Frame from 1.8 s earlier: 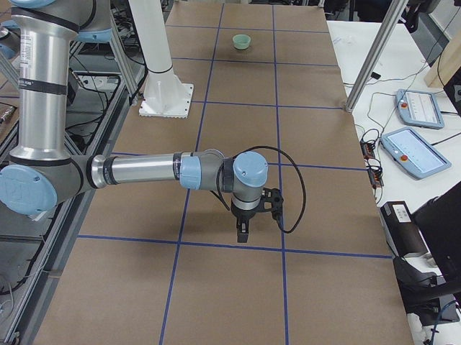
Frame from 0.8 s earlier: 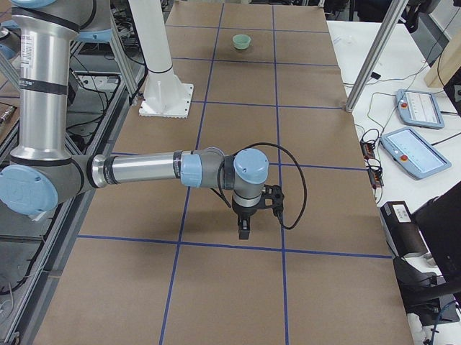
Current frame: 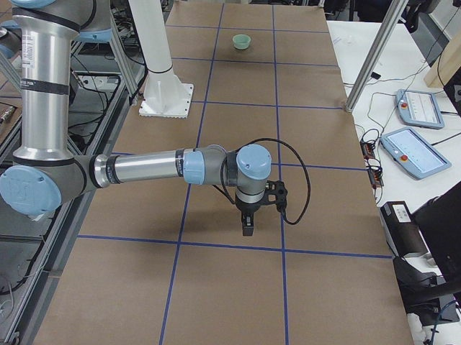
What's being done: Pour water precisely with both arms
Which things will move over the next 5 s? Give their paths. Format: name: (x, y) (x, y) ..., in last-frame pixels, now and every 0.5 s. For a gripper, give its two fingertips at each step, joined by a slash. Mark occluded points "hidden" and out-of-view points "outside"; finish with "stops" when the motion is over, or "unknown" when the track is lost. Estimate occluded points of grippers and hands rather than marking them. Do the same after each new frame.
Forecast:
pale green bowl: (241, 42) (241, 42) (241, 42) (241, 42) (241, 42) (242, 42) (248, 47) (254, 52) (258, 67) (259, 95) (259, 98)
robot's left gripper: outside/(267, 4) (256, 15)/(258, 20) (247, 28)/(248, 33) (242, 33)/(242, 38) (239, 37)/(239, 40) (239, 39)/(239, 39) (239, 35)/(239, 36) (252, 42)/(252, 42) (251, 72)/(251, 73) (253, 89)/(253, 89) (254, 95)/(254, 95)

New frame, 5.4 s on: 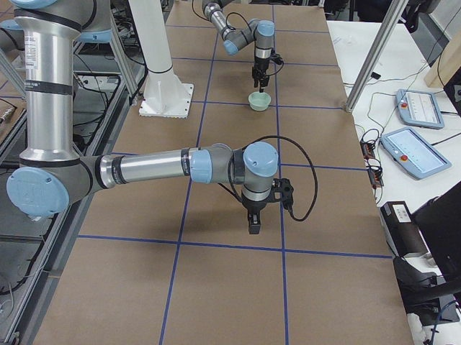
robot's left gripper: (255, 90)/(259, 94) (261, 65)/(269, 70) (260, 55)/(269, 60) (259, 54)/(267, 59) (257, 53)/(265, 58) stops
robot's right gripper: (250, 206)/(252, 230) (260, 190)/(263, 214) (246, 181)/(244, 202) (237, 155)/(232, 172) (228, 144)/(222, 158) (229, 152)/(225, 165) (234, 158)/(230, 171) (238, 159)/(234, 172) (239, 159)/(235, 172) (242, 162)/(238, 174) (245, 164)/(240, 177)

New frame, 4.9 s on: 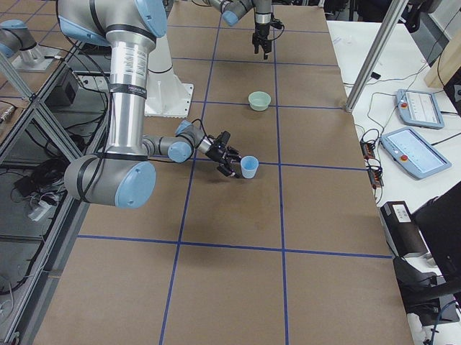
light blue cup: (249, 167) (250, 168) (251, 169) (251, 170) (252, 170) (257, 167) (265, 149) (273, 130) (274, 110) (266, 88) (261, 91)
robot's left gripper: (256, 55)/(264, 61) (256, 55)/(264, 61) (256, 55)/(264, 61) (256, 55)/(264, 61) (255, 55)/(264, 61) (255, 55)/(264, 61) (255, 55)/(263, 61) (258, 50)/(263, 56) (265, 39)/(268, 45) (269, 30)/(269, 37) (271, 22)/(270, 30)
robot's right gripper: (244, 164)/(240, 177) (246, 165)/(242, 178) (248, 163)/(244, 176) (251, 167)/(247, 179) (256, 170)/(252, 183) (260, 169)/(258, 180) (267, 164)/(265, 174) (274, 142)/(276, 152) (273, 108)/(280, 117) (261, 91)/(270, 98) (257, 88)/(266, 95)

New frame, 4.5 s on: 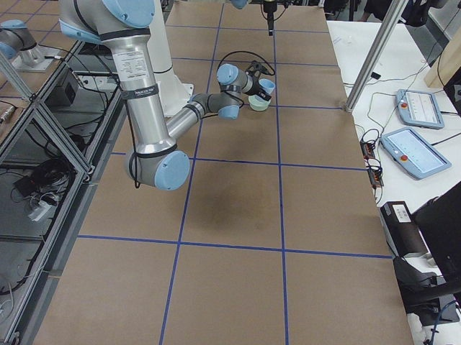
light blue cup: (266, 88) (261, 91) (256, 95) (251, 98) (248, 97) (246, 96) (245, 96) (244, 95) (245, 94) (248, 93) (256, 92)
robot's left gripper: (269, 30)/(269, 37) (271, 23)/(270, 30) (271, 20)/(270, 28) stops
robot's right gripper: (261, 91)/(270, 98) (257, 88)/(266, 95) (252, 95)/(261, 101) (247, 98)/(256, 104) (244, 96)/(253, 102) (242, 95)/(250, 101) (241, 97)/(250, 104) (240, 96)/(248, 102) (240, 96)/(248, 102) stops

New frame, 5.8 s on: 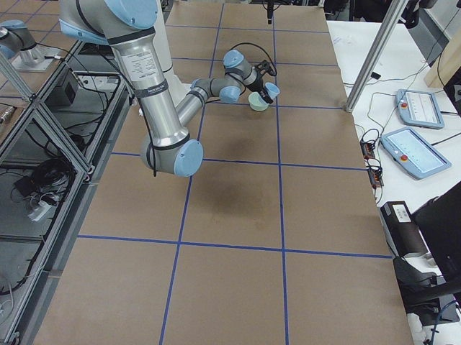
light blue cup: (271, 91) (263, 124) (255, 156) (248, 179) (239, 179) (230, 178) (228, 180) (227, 182) stops
robot's right gripper: (266, 94)/(271, 103) (264, 119)/(267, 129) (259, 162)/(259, 174) (250, 177)/(250, 189) (240, 177)/(240, 188) (235, 177)/(236, 188) (232, 179)/(233, 191) (231, 181)/(233, 193) (229, 178)/(231, 193) (227, 180)/(230, 196) (226, 180)/(228, 196)

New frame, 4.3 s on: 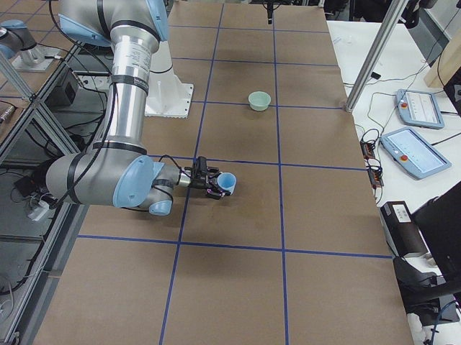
robot's left gripper: (269, 18)/(268, 25) (269, 18)/(268, 25) (268, 18)/(268, 25) (268, 18)/(268, 25) (269, 18)/(268, 25) (268, 27)/(270, 33) (263, 40)/(265, 45) (262, 42)/(264, 48) (262, 49)/(265, 55) (260, 70)/(264, 77) (261, 86)/(264, 94)
robot's right gripper: (228, 179)/(230, 194) (226, 180)/(229, 197) (225, 178)/(227, 195) (224, 175)/(226, 192) (223, 170)/(227, 187) (224, 159)/(228, 176) (234, 158)/(237, 176) (251, 167)/(253, 185) (272, 171)/(275, 190) (284, 177)/(289, 197) (275, 185)/(280, 206)

